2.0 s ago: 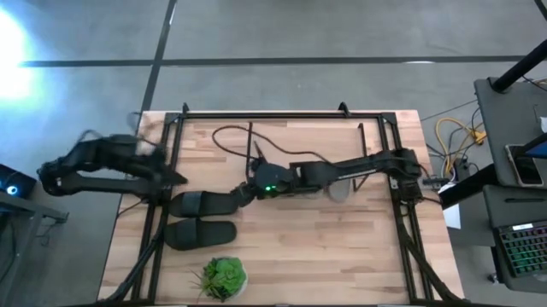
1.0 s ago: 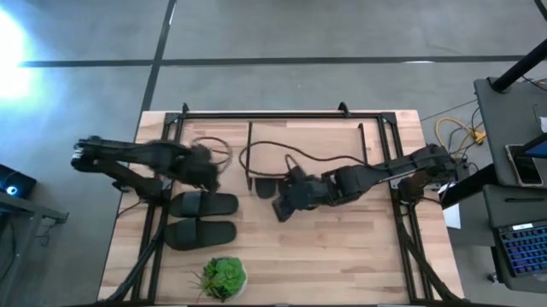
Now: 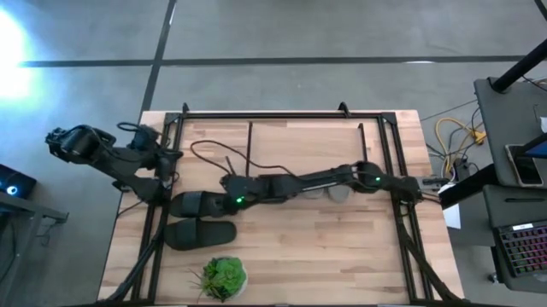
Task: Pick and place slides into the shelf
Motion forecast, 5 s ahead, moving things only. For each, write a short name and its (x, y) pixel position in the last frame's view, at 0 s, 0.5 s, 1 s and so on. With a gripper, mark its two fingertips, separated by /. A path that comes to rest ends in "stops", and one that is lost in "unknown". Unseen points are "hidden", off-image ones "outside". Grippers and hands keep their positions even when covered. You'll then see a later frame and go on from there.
robot's left gripper: (188, 158)/(188, 158) (180, 153)/(180, 153) (189, 175)/(189, 175) (199, 189)/(199, 189) (195, 218)/(195, 218) (199, 217)/(199, 217) (199, 205)/(199, 205) (208, 200)/(208, 200) (212, 200)/(205, 204) (202, 207)/(196, 210) (203, 212)/(197, 214)
robot's right gripper: (205, 213)/(213, 211) (198, 209)/(206, 210) (209, 203)/(218, 201) (273, 188)/(285, 185) (289, 205)/(298, 196) (304, 216)/(312, 205) (306, 219)/(314, 208) (306, 219)/(314, 208) (309, 225)/(317, 214) stops

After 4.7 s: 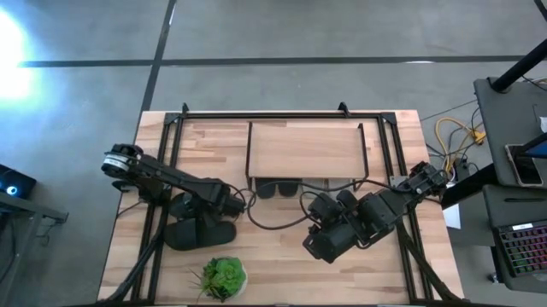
black slide sandal: (203, 204) (203, 204) (203, 204) (201, 204) (212, 197) (235, 185) (260, 174) (288, 166) (304, 156) (305, 147) (305, 148)
robot's left gripper: (202, 207)/(196, 210) (201, 212)/(195, 214) (201, 211)/(195, 213) (188, 211)/(182, 214) (193, 203)/(193, 203) (227, 191)/(227, 191) (246, 174)/(246, 174) (283, 160)/(283, 160) (291, 140)/(291, 140) (293, 133)/(293, 133) (293, 135)/(293, 135)
robot's right gripper: (311, 228)/(319, 218) (311, 228)/(319, 217) (311, 228)/(319, 217) (310, 227)/(318, 217) (309, 226)/(317, 215) (308, 218)/(316, 208) (319, 181)/(329, 174) (336, 161)/(345, 157) (335, 167)/(344, 161) (329, 158)/(338, 153) (333, 152)/(333, 152)

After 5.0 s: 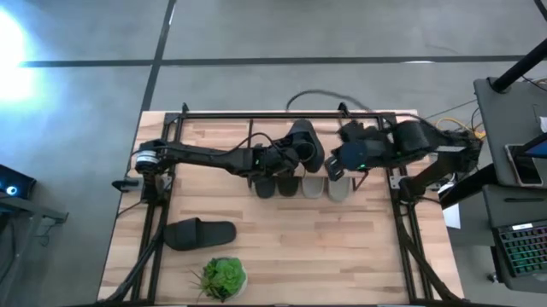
black slide sandal: (305, 148) (305, 149) (306, 149) (306, 149) (308, 150) (317, 158) (330, 164) (330, 164) (330, 164) (329, 163) (329, 158)
robot's left gripper: (293, 135)/(293, 135) (291, 137)/(291, 137) (293, 137)/(290, 137) (294, 140)/(292, 141) (298, 153)/(296, 154) (305, 161)/(303, 162) (293, 165)/(292, 167) (268, 179)/(268, 183) (242, 185)/(243, 188) (236, 182)/(237, 186) (232, 181)/(233, 184)
robot's right gripper: (333, 152)/(333, 152) (315, 154)/(315, 154) (309, 158)/(309, 158) (312, 166)/(312, 166) (312, 165)/(312, 165) (317, 163)/(317, 163) (319, 152)/(320, 152) (335, 158)/(338, 156) (329, 159)/(335, 151) (327, 160)/(330, 146) (321, 156)/(323, 143)

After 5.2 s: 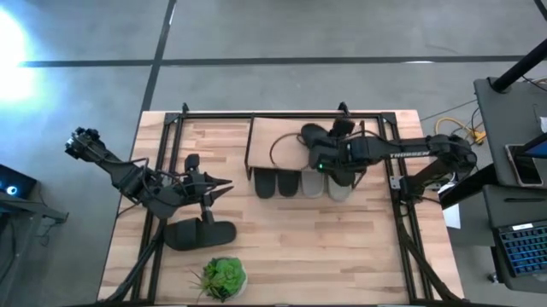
black slide sandal: (328, 154) (347, 149) (348, 151) (345, 152) stops
wooden shoe shelf with black frame: (306, 148) (316, 151) stops
robot's right gripper: (323, 143)/(326, 135) (354, 133)/(354, 133) (352, 137)/(353, 135) (344, 146)/(351, 139) (346, 142)/(352, 134) (342, 149)/(348, 140) (343, 161)/(349, 158) (374, 154)/(374, 154) (368, 152)/(368, 152) (358, 141)/(359, 141) (362, 137)/(362, 137)

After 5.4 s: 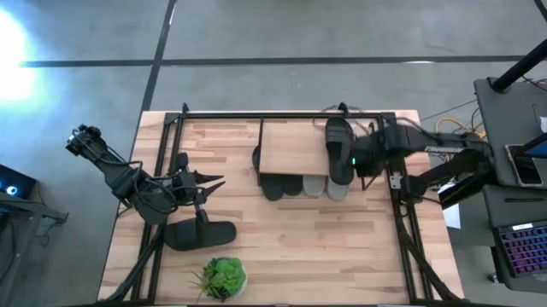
robot's left gripper: (223, 177)/(224, 181) (223, 177)/(224, 181) (223, 177)/(224, 181) (225, 185)/(225, 188) (220, 182)/(220, 182) (185, 222)/(185, 222) (175, 244)/(175, 244) (202, 232)/(202, 232) (201, 220)/(198, 222) (201, 227)/(194, 231) (197, 229)/(190, 233)
robot's right gripper: (359, 173)/(359, 173) (347, 191)/(347, 191) (341, 184)/(341, 184) (344, 188)/(344, 188) (339, 203)/(339, 203) (294, 214)/(294, 214) (286, 212)/(291, 209) (286, 213)/(292, 209) (286, 214)/(292, 210) (289, 214)/(295, 209) (291, 215)/(297, 210)

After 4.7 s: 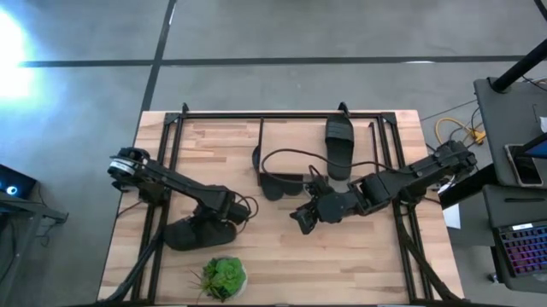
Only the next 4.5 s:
black slide sandal: (200, 234) (200, 231) (200, 228) (207, 216) (240, 181) (256, 148) (266, 121) (274, 125) (282, 130) (285, 132)
robot's left gripper: (202, 228)/(195, 232) (196, 229)/(190, 233) (188, 230)/(184, 233) (187, 223)/(187, 223) (231, 200)/(231, 200) (257, 149)/(257, 149) (262, 116)/(262, 116) (277, 124)/(277, 124) (279, 126)/(279, 126) (283, 134)/(283, 134)
robot's right gripper: (291, 215)/(297, 210) (292, 215)/(298, 210) (292, 215)/(298, 210) (292, 214)/(298, 209) (301, 188)/(307, 184) (306, 173)/(313, 171) (309, 174)/(315, 171) (316, 157)/(321, 156) (307, 157)/(314, 148) (300, 160)/(306, 150)

